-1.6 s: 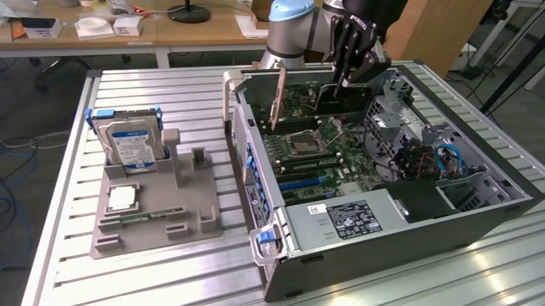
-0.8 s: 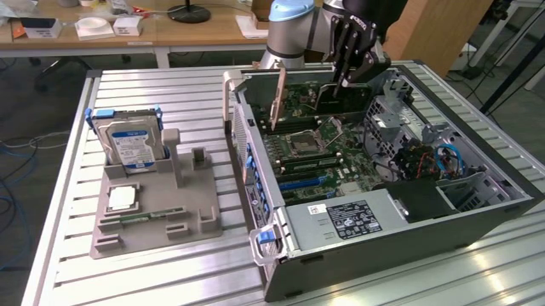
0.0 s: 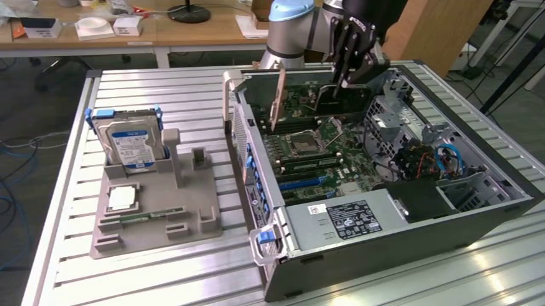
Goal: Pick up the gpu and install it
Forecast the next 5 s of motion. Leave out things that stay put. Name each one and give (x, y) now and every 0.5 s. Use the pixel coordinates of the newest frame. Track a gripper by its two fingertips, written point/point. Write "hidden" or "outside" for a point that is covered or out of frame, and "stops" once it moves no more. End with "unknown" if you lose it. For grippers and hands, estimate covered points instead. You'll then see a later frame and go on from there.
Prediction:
green graphics card with black fan: (320, 100) (320, 102) (319, 104) (319, 107) (318, 109) (318, 111) (317, 114) (316, 117) (315, 121) (314, 124) (313, 127)
gripper: (333, 91)/(337, 98) (333, 93)/(337, 99) (333, 95)/(336, 101) (332, 97)/(336, 104) (332, 99)/(335, 106) (331, 100)/(335, 107) (330, 105)/(334, 111) (329, 110)/(333, 116) (328, 114)/(331, 121) (327, 118)/(330, 125) (326, 122)/(328, 128)

